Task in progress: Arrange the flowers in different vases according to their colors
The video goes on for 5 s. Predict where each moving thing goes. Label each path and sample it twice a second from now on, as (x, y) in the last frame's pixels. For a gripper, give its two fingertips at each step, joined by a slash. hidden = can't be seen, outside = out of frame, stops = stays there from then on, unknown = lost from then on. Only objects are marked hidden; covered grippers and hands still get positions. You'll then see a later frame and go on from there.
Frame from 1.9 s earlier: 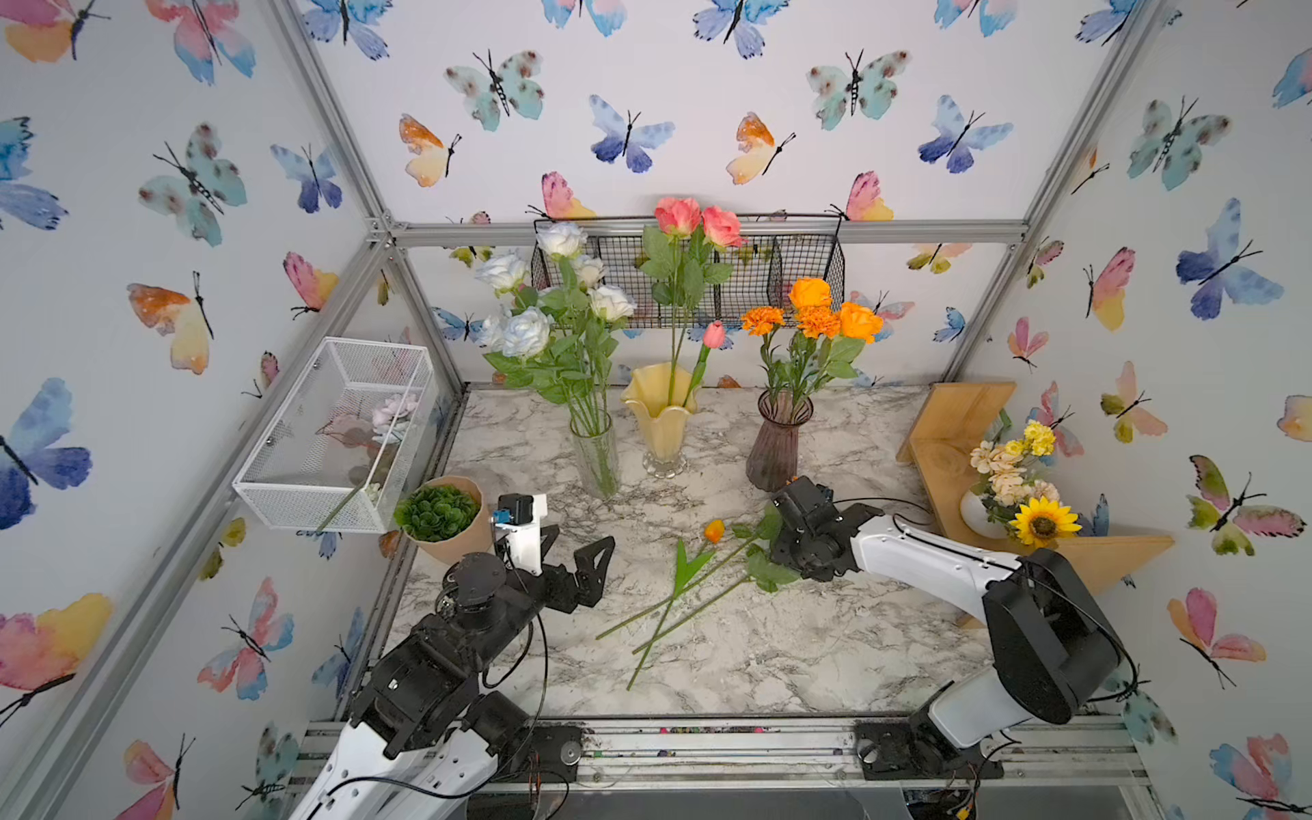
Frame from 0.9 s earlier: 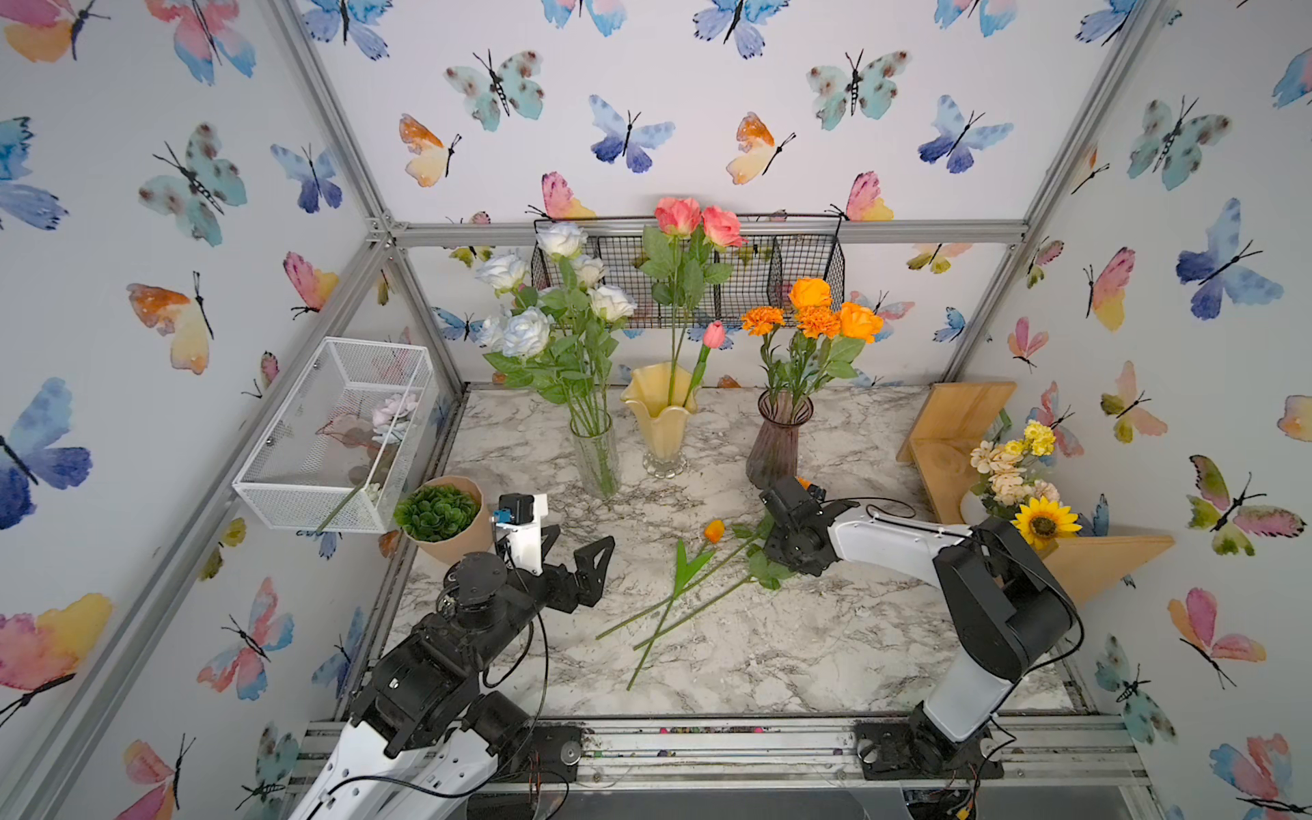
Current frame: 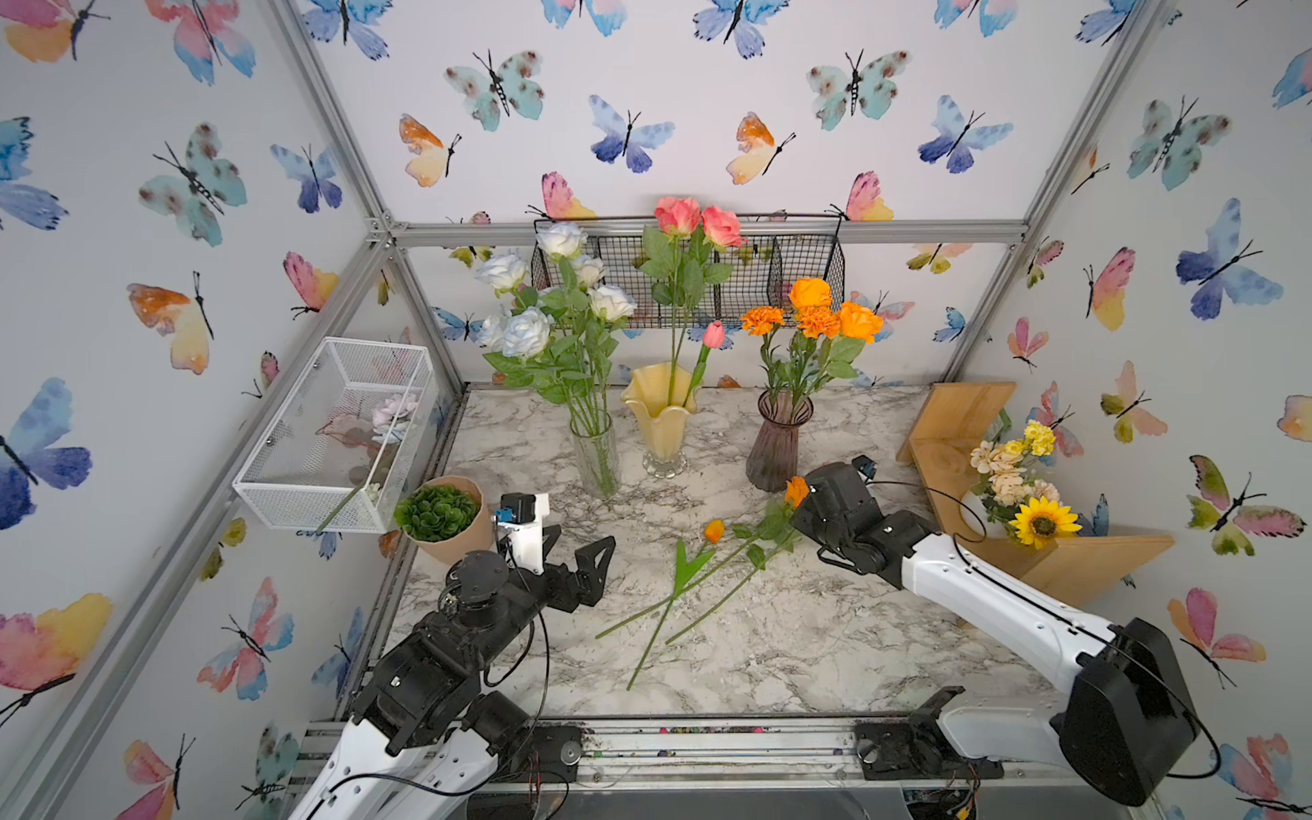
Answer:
pink rose: (765, 562) (785, 445) (752, 328) (734, 266) (684, 330) (663, 354) (653, 356) stops
right gripper: (793, 519)/(800, 527) (814, 416)/(822, 422) (765, 324)/(775, 328) (736, 262)/(746, 266) (679, 330)/(690, 331) (662, 333)/(683, 332) (703, 332)/(736, 329) (763, 414)/(794, 415) (756, 493)/(780, 508) (742, 523)/(764, 542) (739, 533)/(757, 548)

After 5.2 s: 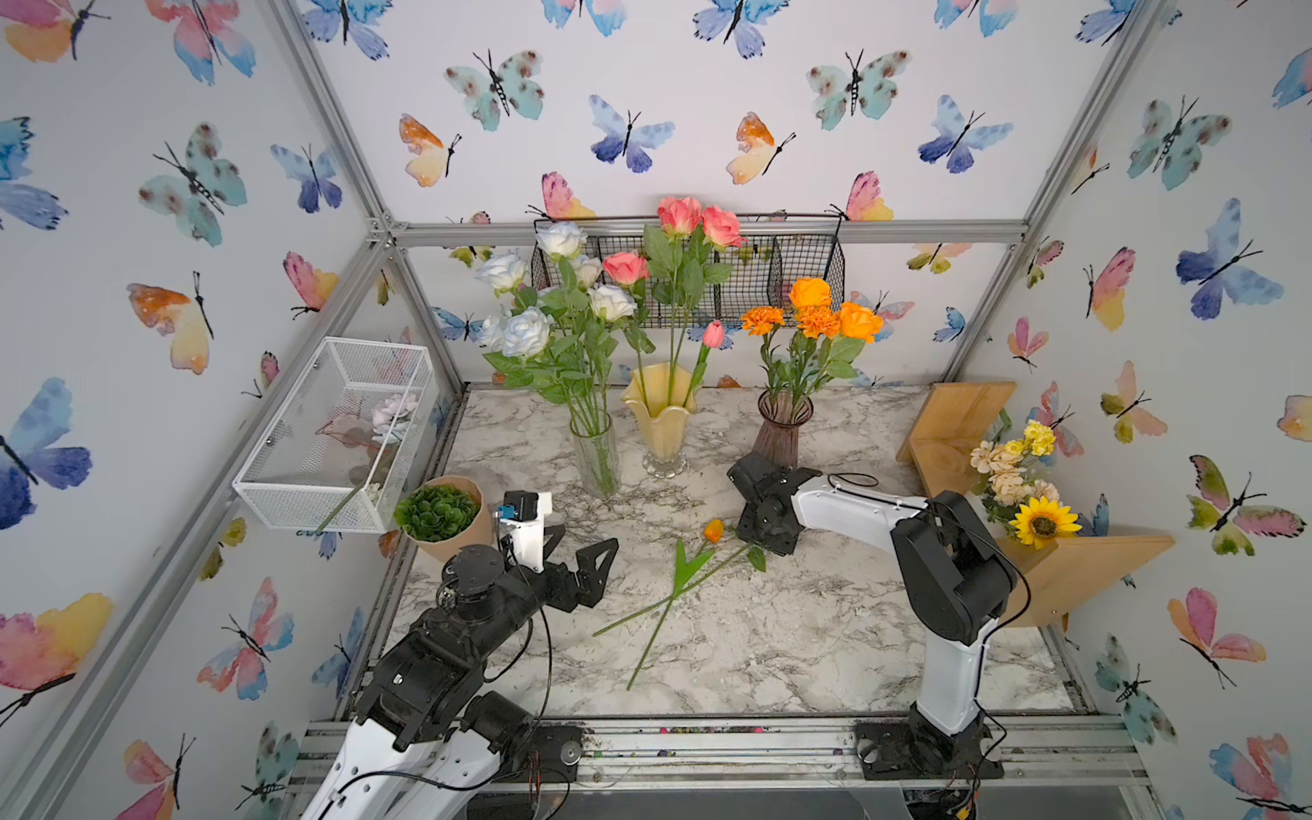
orange rose: (722, 558) (722, 558) (739, 584) (760, 565) (797, 508) (831, 391) (847, 281) (824, 263) (796, 337) (770, 364) (746, 367)
left gripper: (562, 527)/(615, 541) (562, 527)/(615, 541) (596, 536)/(646, 551) (644, 573)/(681, 588) (645, 582)/(691, 596) (635, 580)/(685, 589) (626, 576)/(681, 582) (637, 574)/(687, 584) (657, 572)/(693, 576) (668, 576)/(699, 580) (673, 585)/(706, 589)
right gripper: (740, 535)/(754, 547) (742, 539)/(751, 545) (756, 539)/(764, 543) (775, 520)/(783, 524) (806, 477)/(814, 481) (835, 384)/(845, 388) (843, 301)/(855, 305) (816, 275)/(828, 279) (794, 336)/(805, 336) (806, 332)/(834, 323) (837, 358)/(886, 366)

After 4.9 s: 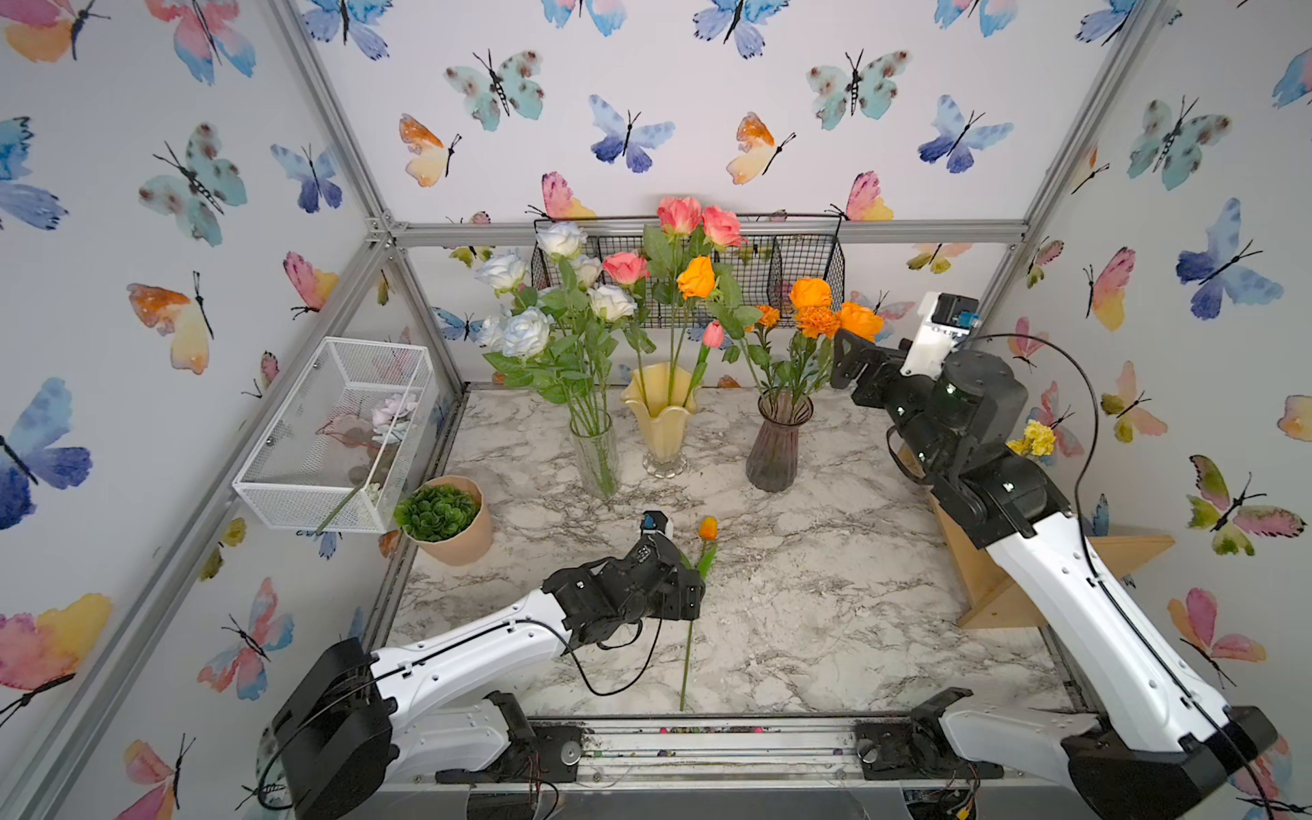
orange tulip: (693, 603) (693, 603) (693, 603) (705, 597) (737, 526) (766, 392) (787, 317) (793, 366) (791, 404) (790, 412) (793, 414)
left gripper: (672, 582)/(703, 586) (676, 594)/(715, 597) (683, 591)/(705, 593) (701, 585)/(712, 586) (739, 516)/(749, 518) (766, 402)/(776, 404) (784, 331)/(794, 333) (793, 351)/(804, 353) (776, 357)/(809, 362) (697, 376)/(751, 385) (549, 495)/(610, 496)
right gripper: (836, 332)/(886, 342) (838, 428)/(888, 433) (845, 439)/(895, 445) (853, 444)/(905, 452) (856, 452)/(907, 461) (855, 451)/(906, 463) (858, 449)/(909, 461) (862, 449)/(912, 461) (864, 453)/(913, 464) (871, 464)/(921, 477) (887, 511)/(942, 527)

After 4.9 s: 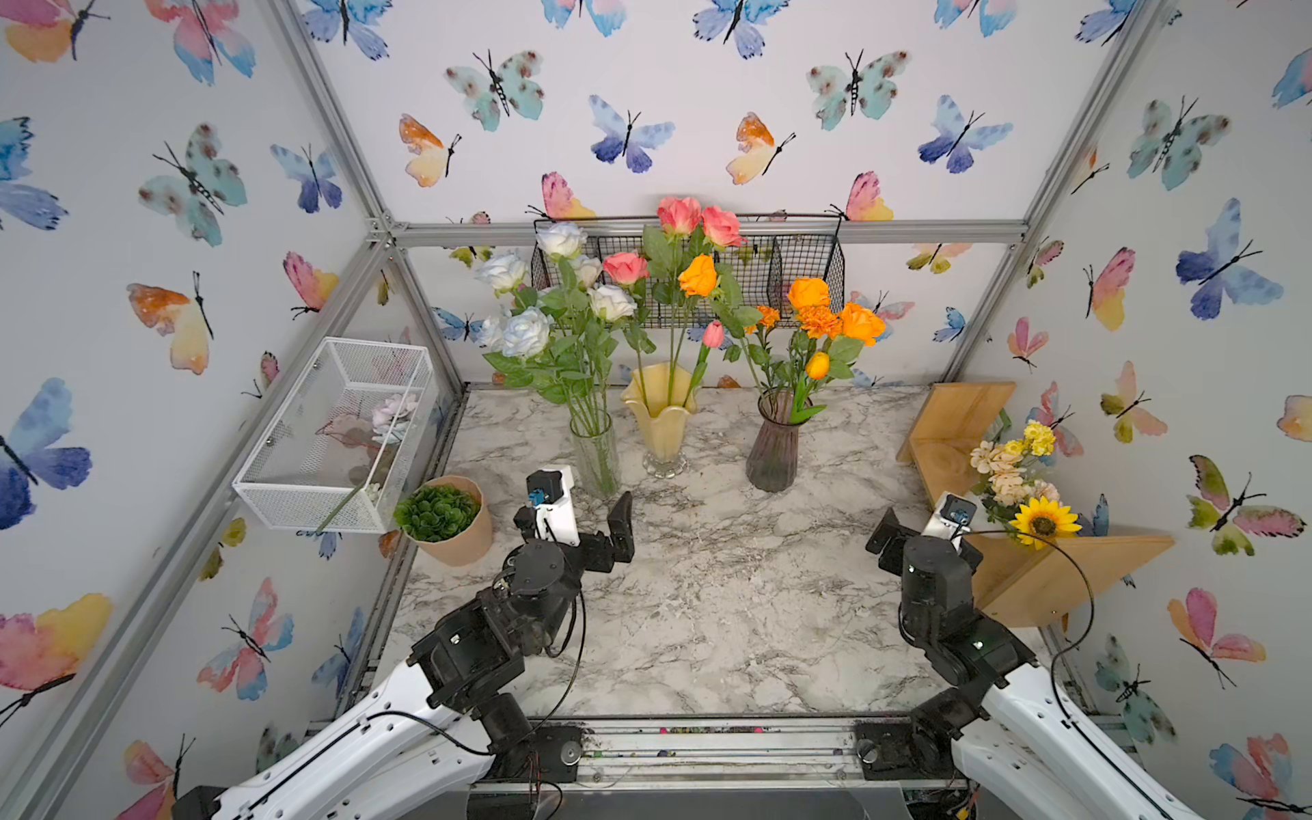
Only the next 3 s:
left gripper: (568, 488)/(629, 492) (474, 525)/(532, 511) (468, 523)/(527, 513) (480, 512)/(539, 506) (487, 509)/(546, 503) (494, 506)/(552, 502) (500, 504)/(558, 500)
right gripper: (888, 508)/(941, 525) (884, 522)/(944, 535) (870, 520)/(935, 529) (861, 520)/(923, 524) (858, 514)/(919, 516) (858, 506)/(918, 508) (857, 498)/(916, 500)

